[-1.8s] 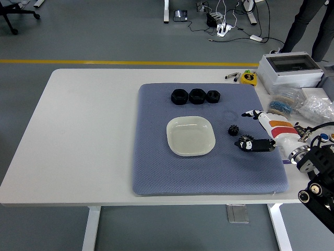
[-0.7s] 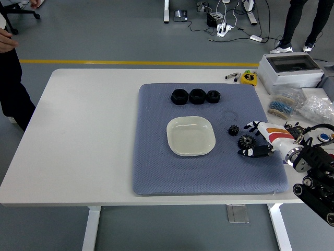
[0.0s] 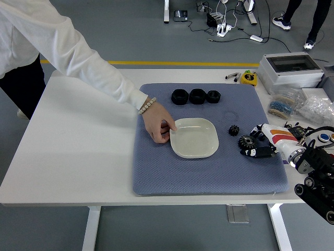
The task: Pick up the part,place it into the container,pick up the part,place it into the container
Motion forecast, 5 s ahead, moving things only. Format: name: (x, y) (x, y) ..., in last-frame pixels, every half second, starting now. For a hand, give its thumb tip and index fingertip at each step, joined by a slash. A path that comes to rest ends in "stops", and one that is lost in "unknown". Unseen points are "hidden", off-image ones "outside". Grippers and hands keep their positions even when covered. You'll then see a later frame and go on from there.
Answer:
large black gear: (246, 143) (247, 143) (251, 139) (246, 127) (219, 129) (193, 132) (179, 132) (176, 133) stops
white plastic dish: (194, 138) (200, 143) (201, 144) (201, 144) (201, 144) (199, 142) (194, 136) (188, 131) stops
white and black robot hand: (241, 152)/(251, 134) (240, 152)/(252, 136) (245, 146)/(258, 132) (240, 134)/(253, 121) (214, 137)/(225, 122) (196, 138)/(208, 116) (203, 130)/(219, 97) (228, 120)/(242, 96) (228, 136)/(241, 118) (226, 135)/(239, 123) (228, 136)/(239, 128)
human hand with bracelet on the right: (170, 127)/(175, 130) (170, 124)/(177, 127) (77, 68)/(82, 73) outside outside outside outside outside outside outside (76, 83)/(80, 93)

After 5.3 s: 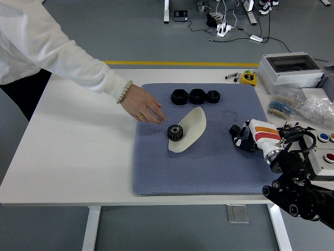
large black gear: (175, 133) (180, 127) (186, 134) stops
white plastic dish: (187, 130) (196, 133) (197, 139) stops
white and black robot hand: (233, 136)/(240, 132) (233, 131)/(244, 131) (244, 120)/(253, 122) (238, 120)/(247, 112) (232, 126)/(242, 104) (230, 132)/(237, 113) (229, 134)/(236, 120) (227, 137)/(235, 126) (229, 136)/(236, 128) (231, 134)/(237, 128) (230, 133)/(236, 128)
human hand with bracelet on the right: (161, 106)/(166, 120) (178, 119)/(183, 132) (176, 110)/(179, 120) (116, 95)/(120, 100) outside outside outside outside outside outside outside

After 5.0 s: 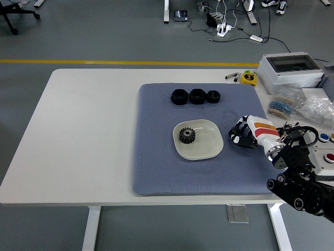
small black gear: (233, 133) (233, 121) (210, 123) (195, 137) (194, 151) (188, 146) stops
white and black robot hand: (230, 133)/(236, 128) (229, 123)/(235, 116) (207, 126)/(211, 117) (193, 134)/(196, 119) (201, 127)/(204, 108) (213, 115)/(216, 101) (220, 108)/(215, 102) (267, 98)/(243, 94) (299, 103)/(278, 98) (305, 130)/(286, 102) (307, 124)/(288, 94)

